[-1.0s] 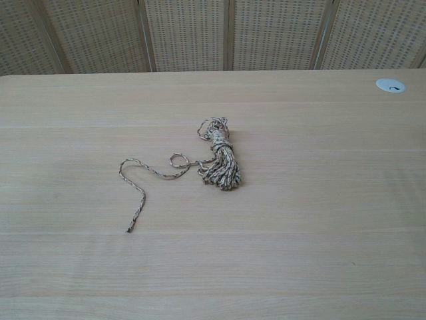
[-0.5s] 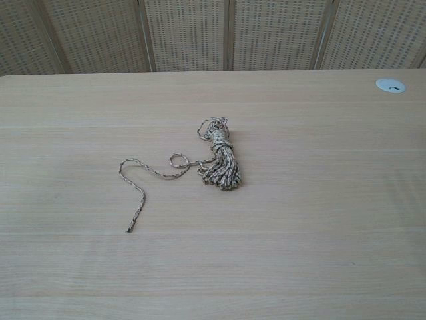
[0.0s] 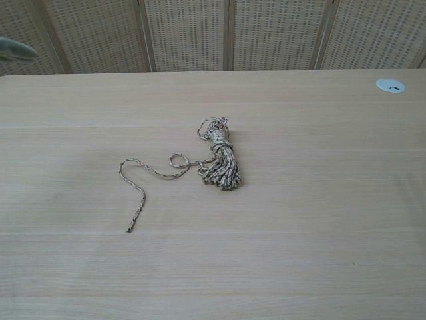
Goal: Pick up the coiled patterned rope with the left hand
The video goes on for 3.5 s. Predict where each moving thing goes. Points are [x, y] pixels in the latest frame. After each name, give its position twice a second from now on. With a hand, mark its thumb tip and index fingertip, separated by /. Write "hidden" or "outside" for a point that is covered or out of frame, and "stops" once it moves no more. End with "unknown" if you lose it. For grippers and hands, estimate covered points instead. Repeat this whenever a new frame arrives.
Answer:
coiled patterned rope: [216, 159] [216, 159] [216, 159] [215, 159] [211, 159] [193, 158] [179, 107] [169, 51]
left robot hand: [0, 132]/[36, 55] [86, 151]/[136, 73] [154, 164]/[203, 103] [187, 172]/[233, 125] [199, 178]/[231, 150] [193, 169]/[205, 147] [192, 117]/[182, 88] [184, 61]/[158, 24]

